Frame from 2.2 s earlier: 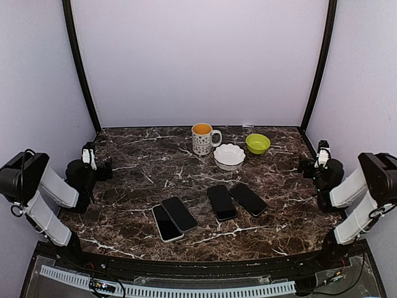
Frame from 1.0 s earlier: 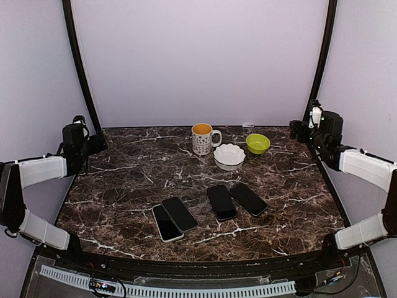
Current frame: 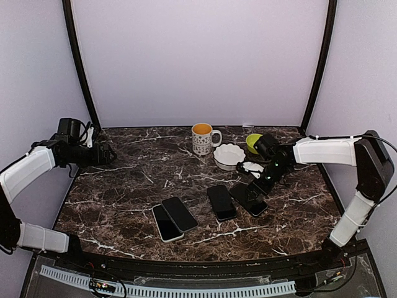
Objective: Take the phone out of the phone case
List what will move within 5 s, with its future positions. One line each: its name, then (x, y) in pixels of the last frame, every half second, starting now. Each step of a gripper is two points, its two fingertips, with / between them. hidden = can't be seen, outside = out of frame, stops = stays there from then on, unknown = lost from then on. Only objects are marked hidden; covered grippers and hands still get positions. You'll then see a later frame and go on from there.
black-screened smartphone: (248, 199) (248, 199) (248, 199) (247, 197) (233, 177) (209, 165) (183, 162) (175, 161) (172, 159) (169, 150) (166, 137)
black phone case: (248, 199) (248, 199) (248, 199) (247, 197) (233, 177) (209, 165) (183, 162) (175, 161) (172, 159) (169, 150) (166, 137)
robot's left gripper: (97, 160)/(116, 157) (96, 159)/(115, 157) (95, 158)/(115, 156) (94, 157)/(113, 155) (103, 156)/(120, 155) (124, 155)/(135, 155) (138, 152)/(141, 151) (151, 158)/(154, 156) (160, 159)/(161, 159) (159, 155)/(161, 155) (154, 138)/(155, 138)
robot's right gripper: (247, 202)/(259, 187) (246, 209)/(258, 194) (246, 209)/(258, 194) (245, 207)/(257, 194) (240, 185)/(253, 172) (205, 178)/(217, 159) (180, 177)/(190, 156) (172, 176)/(181, 155) (170, 174)/(179, 152) (170, 166)/(187, 142) (205, 119)/(229, 115)

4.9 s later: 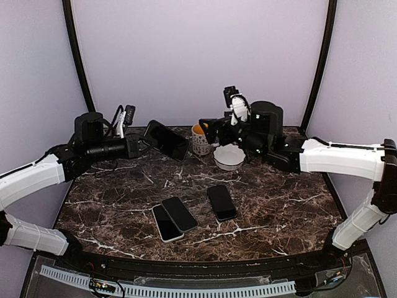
black-screened smartphone: (166, 140) (166, 110) (173, 103) (174, 100) (175, 106) (175, 114) (179, 129) (185, 146) (192, 168) (194, 187) (188, 191)
black phone case: (166, 140) (166, 110) (173, 103) (174, 100) (175, 106) (175, 114) (179, 129) (185, 146) (192, 168) (194, 187) (188, 191)
robot's left gripper: (155, 142)/(156, 142) (153, 114)/(154, 113) (160, 108)/(160, 106) (162, 107)/(162, 105) (162, 107)/(162, 106) (163, 110)/(163, 107) (144, 125)/(154, 129) (144, 137)/(150, 155) (149, 160)/(151, 185) (150, 173)/(145, 201) (156, 188)/(148, 210)
robot's right gripper: (200, 122)/(225, 115) (206, 128)/(217, 131) (200, 115)/(200, 119) (194, 112)/(193, 115) (193, 110)/(192, 112) (191, 110)/(191, 111) (195, 132)/(196, 132) (201, 149)/(202, 148) (207, 170)/(207, 167) (214, 188)/(213, 185) (209, 191)/(208, 187)

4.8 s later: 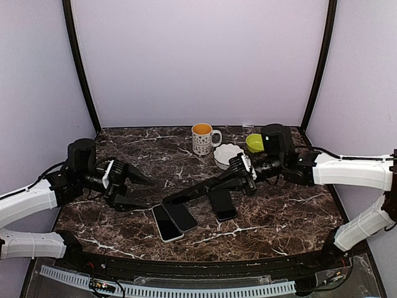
black-screened smartphone: (190, 192) (182, 190) (180, 191) (180, 192) (179, 194) (179, 199) (176, 206) (173, 213) (171, 219) (168, 226) (165, 212)
black phone case: (190, 192) (182, 190) (180, 191) (180, 192) (179, 194) (179, 199) (176, 206) (173, 213) (171, 219) (168, 226) (165, 212)
robot's left gripper: (154, 184)/(147, 207) (158, 194)/(151, 212) (158, 196)/(153, 210) (156, 199)/(154, 207) (156, 202)/(153, 209) (157, 207)/(154, 214) (156, 213)/(152, 220) (151, 218)/(148, 224) (150, 222)/(147, 228) (147, 229)/(144, 235) (150, 206)/(142, 230)
robot's right gripper: (212, 189)/(211, 186) (204, 187)/(202, 184) (200, 188)/(199, 184) (199, 190)/(198, 186) (199, 190)/(198, 187) (199, 194)/(198, 190) (196, 200)/(195, 196) (190, 208)/(189, 205) (187, 214)/(186, 211) (184, 223)/(183, 221) (178, 211)/(177, 208)

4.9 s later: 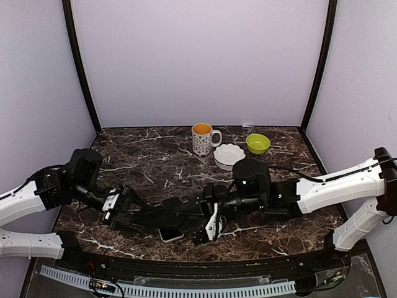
black-screened smartphone: (163, 218) (179, 173) (194, 135) (207, 121) (196, 124) (177, 127) (168, 131) (163, 135) (161, 140) (156, 148) (152, 155)
black phone case: (163, 218) (179, 173) (194, 135) (207, 121) (196, 124) (177, 127) (168, 131) (163, 135) (161, 140) (156, 148) (152, 155)
robot's left gripper: (151, 209)/(142, 232) (132, 172)/(134, 202) (131, 153)/(138, 180) (126, 143)/(136, 166) (139, 149)/(144, 169) (141, 151)/(139, 169) (144, 152)/(141, 166) (143, 154)/(140, 163) (142, 162)/(140, 168) (137, 170)/(135, 177) (135, 177)/(133, 184)
robot's right gripper: (177, 215)/(176, 211) (197, 193)/(198, 189) (204, 137)/(206, 135) (230, 121)/(232, 121) (212, 131)/(213, 130) (200, 132)/(199, 130) (190, 135)/(189, 134) (186, 138)/(185, 137) (184, 143)/(183, 141) (180, 150)/(179, 149) (175, 154)/(174, 153)

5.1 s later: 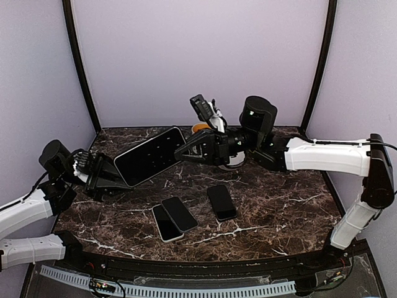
black-screened smartphone: (151, 156) (149, 164) (162, 162) (185, 164) (185, 164) (181, 169) (179, 174) (177, 176) (177, 176) (175, 177) (175, 170)
black phone case: (151, 156) (149, 164) (162, 162) (185, 164) (185, 164) (181, 169) (179, 174) (177, 175) (177, 175) (175, 175) (175, 168)
robot's left gripper: (135, 180)/(133, 187) (136, 185)/(133, 194) (139, 174)/(136, 199) (140, 172)/(139, 192) (143, 180)/(140, 196) (143, 181)/(140, 197) (143, 182)/(139, 198) (143, 182)/(139, 198) (143, 181)/(139, 199) (144, 172)/(142, 194) (143, 170)/(142, 188)
robot's right gripper: (175, 157)/(174, 155) (174, 163)/(172, 161) (184, 160)/(183, 159) (207, 164)/(207, 161) (204, 164)/(204, 161) (201, 174)/(201, 170) (200, 176)/(199, 172) (198, 177)/(198, 173) (198, 178)/(197, 174) (196, 179)/(195, 175) (194, 174)/(194, 170)

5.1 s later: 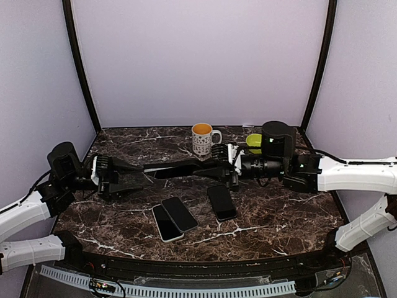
black-screened smartphone: (175, 169) (182, 164) (180, 171) (179, 174) (178, 177) (178, 180) (176, 181) (172, 180) (167, 178) (165, 176) (166, 173)
black phone case: (175, 167) (182, 163) (180, 169) (179, 173) (178, 176) (178, 178) (176, 180) (172, 178) (167, 176) (165, 174) (166, 171)
robot's left gripper: (143, 170)/(142, 188) (144, 173)/(143, 189) (145, 177)/(143, 193) (146, 180)/(144, 196) (147, 181)/(144, 197) (147, 183)/(144, 199) (147, 183)/(145, 199) (148, 182)/(146, 195) (148, 179)/(147, 188) (147, 179)/(147, 182) (147, 178)/(148, 181)
robot's right gripper: (194, 172)/(194, 168) (199, 168)/(200, 164) (200, 173)/(201, 169) (199, 177)/(199, 173) (199, 179)/(199, 175) (200, 183)/(199, 179) (197, 184)/(196, 180) (193, 183)/(193, 179) (187, 181)/(187, 177) (185, 181)/(185, 177) (191, 198)/(194, 159)

